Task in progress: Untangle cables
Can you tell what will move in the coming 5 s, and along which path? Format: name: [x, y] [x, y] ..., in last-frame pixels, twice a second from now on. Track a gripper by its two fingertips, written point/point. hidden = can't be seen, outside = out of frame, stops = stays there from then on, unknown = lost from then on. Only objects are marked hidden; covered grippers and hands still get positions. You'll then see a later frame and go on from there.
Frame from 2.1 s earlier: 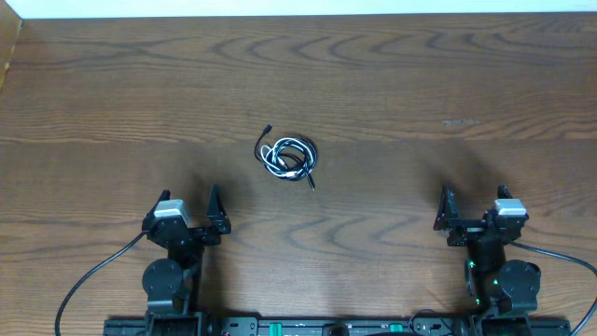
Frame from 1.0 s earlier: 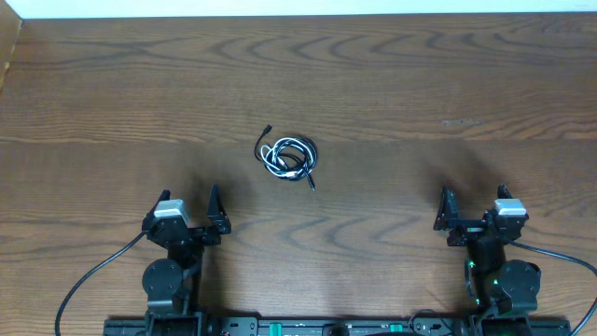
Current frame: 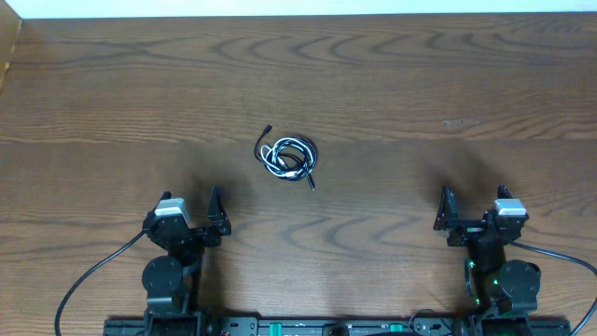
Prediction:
black cable: [287, 157] [287, 157] [287, 157] [287, 157] [287, 157] [287, 157] [287, 157] [288, 157] [289, 157] [291, 161] [297, 168]
white cable: [287, 158] [287, 158] [287, 158] [287, 158] [287, 158] [287, 158] [288, 158] [289, 158] [290, 158] [292, 162] [298, 167]
robot's left gripper: [173, 192]/[218, 191] [174, 186]/[220, 186] [172, 144]/[220, 143] [200, 144]/[243, 146] [226, 158]/[254, 157] [230, 164]/[249, 155] [253, 159]/[269, 152] [269, 167]/[278, 162] [267, 166]/[276, 161] [276, 162]/[277, 161] [285, 152]/[287, 151]
robot's right gripper: [446, 187]/[497, 187] [446, 186]/[498, 186] [439, 190]/[487, 188] [434, 157]/[483, 145] [409, 123]/[451, 108] [399, 111]/[433, 102] [394, 115]/[426, 111] [394, 116]/[426, 111] [393, 116]/[426, 112] [377, 124]/[408, 120] [346, 140]/[373, 133]

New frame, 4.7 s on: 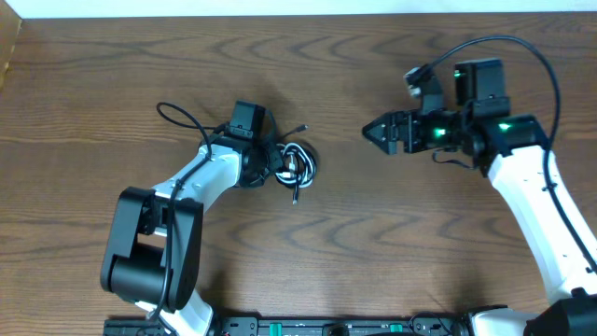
black cable: [294, 164] [298, 171] [280, 157] [284, 158] [289, 161] [280, 174] [274, 182] [274, 182] [275, 176] [277, 161] [277, 160]
white cable: [295, 165] [299, 169] [278, 163] [282, 160] [287, 162] [280, 172] [275, 178] [275, 178] [276, 173] [278, 157] [279, 156]
robot's left gripper: [278, 166]/[280, 165] [286, 143]/[288, 143] [280, 135]/[281, 135] [280, 135]/[281, 134] [280, 135]/[281, 134] [278, 136]/[281, 132] [264, 151]/[277, 141] [259, 188]/[272, 180] [262, 191]/[274, 184] [259, 175]/[271, 168] [263, 161]/[277, 155]
robot's right gripper: [362, 131]/[392, 127] [338, 142]/[366, 136] [320, 153]/[347, 148] [296, 157]/[321, 150] [292, 163]/[311, 156] [298, 161]/[298, 161] [320, 164]/[327, 163] [337, 168]/[353, 167] [340, 169]/[357, 167] stops

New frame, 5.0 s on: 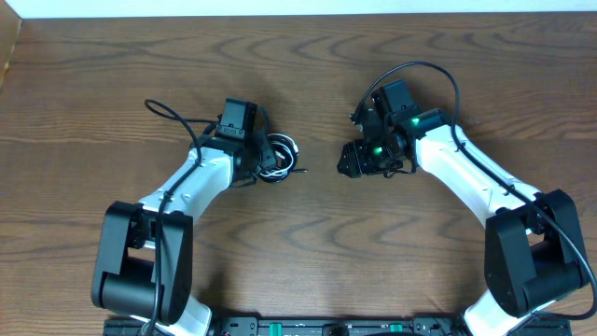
black cable: [277, 160] [283, 161] [293, 152] [308, 142] [324, 135] [340, 126] [356, 117] [372, 122] [388, 136] [404, 151] [409, 159]
white cable: [279, 156] [286, 158] [295, 151] [310, 144] [327, 139] [345, 131] [362, 124] [378, 127] [391, 137] [405, 147] [408, 153]
robot's left gripper: [263, 161]/[277, 155] [271, 163]/[272, 162] [290, 137]/[291, 137] [309, 139]/[310, 139] [319, 132]/[319, 132] [332, 122]/[332, 122] [321, 104]/[321, 104] [300, 102]/[300, 102] [294, 136]/[294, 136] [279, 141]/[280, 140] [276, 140]/[277, 139]
robot's right gripper: [339, 168]/[360, 166] [339, 168]/[359, 165] [330, 148]/[348, 143] [332, 144]/[351, 137] [332, 140]/[354, 138] [335, 138]/[355, 139] [390, 139]/[412, 145] [453, 145]/[475, 153] [417, 140]/[444, 144] [395, 166]/[412, 160] [402, 170]/[416, 163]

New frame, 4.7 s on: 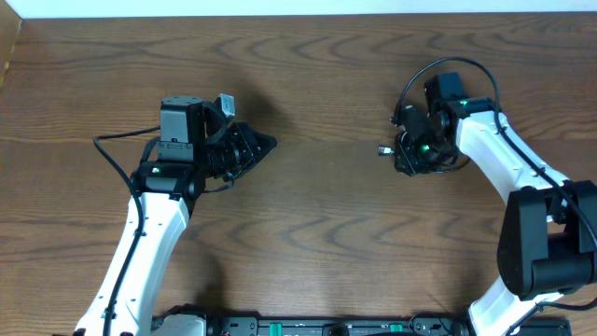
black cable: [410, 157] [408, 161] [405, 165] [404, 168] [405, 168] [405, 168] [405, 168] [406, 171] [382, 178] [360, 190] [354, 190]
white cable: [410, 151] [406, 154] [402, 157] [399, 158] [400, 158] [400, 158] [400, 158] [402, 158] [379, 168] [357, 179] [350, 179]
robot's left gripper: [277, 140]/[278, 139] [275, 140]/[276, 139] [274, 141]/[275, 140] [271, 140]/[272, 139] [273, 146]/[277, 143] [321, 140]/[334, 136] [375, 163]/[391, 160] [389, 165]/[407, 162] [372, 173]/[390, 171] [336, 180]/[356, 180] [324, 185]/[344, 183]
robot's right gripper: [397, 167]/[410, 161] [402, 163]/[415, 157] [396, 167]/[401, 165] [373, 167]/[375, 167] [369, 158]/[382, 157] [430, 113]/[461, 122] [442, 124]/[474, 135] [442, 127]/[476, 137] [443, 127]/[477, 136] [441, 123]/[475, 132] [439, 123]/[473, 132]

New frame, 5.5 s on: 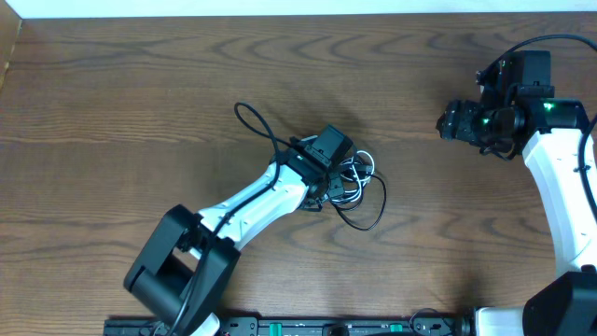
black cable: [354, 190] [353, 190] [348, 183] [343, 176] [338, 169] [346, 155] [335, 149] [346, 150] [341, 163] [320, 193] [313, 203]
white cable: [350, 179] [350, 177] [347, 174] [345, 170] [342, 166] [354, 155] [338, 157] [346, 158] [344, 168] [331, 187] [326, 194]
robot's left gripper: [323, 193]/[341, 189] [327, 195]/[340, 192] [339, 186]/[340, 185] [344, 160]/[346, 160] [334, 142]/[335, 142] [345, 123]/[346, 122] [345, 120]/[346, 120] [345, 120]/[346, 120] [345, 120]/[346, 119] [320, 154]/[324, 152] [304, 183]/[320, 181]
robot's right gripper: [438, 123]/[473, 132] [438, 124]/[473, 132] [424, 127]/[459, 133] [394, 133]/[423, 135] [366, 137]/[392, 136] [344, 140]/[366, 140] [326, 142]/[338, 145] [333, 142]/[335, 143] [343, 152]/[343, 152] [352, 154]/[360, 155] [356, 159]/[373, 161]

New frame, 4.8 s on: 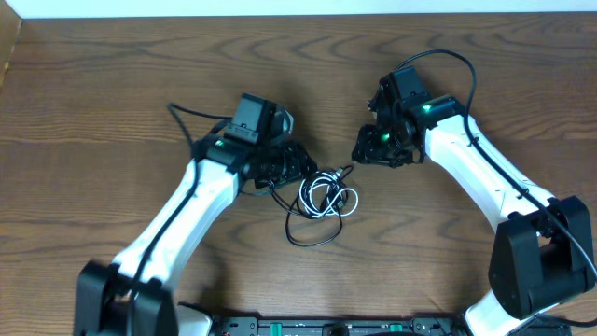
black cable: [313, 203] [313, 203] [319, 205] [323, 202] [323, 191] [324, 180] [322, 177] [322, 177] [326, 173] [330, 169] [328, 166]
white cable: [326, 194] [326, 194] [332, 196] [336, 193] [335, 182] [334, 171] [333, 169] [330, 170] [327, 165] [324, 161] [326, 156]
robot's left gripper: [307, 170]/[321, 167] [302, 193]/[319, 193] [310, 188]/[326, 189] [317, 191]/[320, 191] [317, 171]/[319, 171] [323, 158]/[325, 158] [324, 158]/[325, 158] [322, 158]/[323, 158] [302, 153]/[303, 153] [314, 147]/[315, 147] [317, 139]/[318, 139]
robot's right gripper: [353, 156]/[369, 158] [356, 160]/[375, 162] [356, 160]/[375, 162] [354, 160]/[373, 162] [339, 156]/[355, 156] [336, 154]/[353, 157] [341, 143]/[357, 147] [351, 170]/[351, 170] [415, 165]/[415, 165] [433, 159]/[437, 161] [383, 130]/[399, 133]

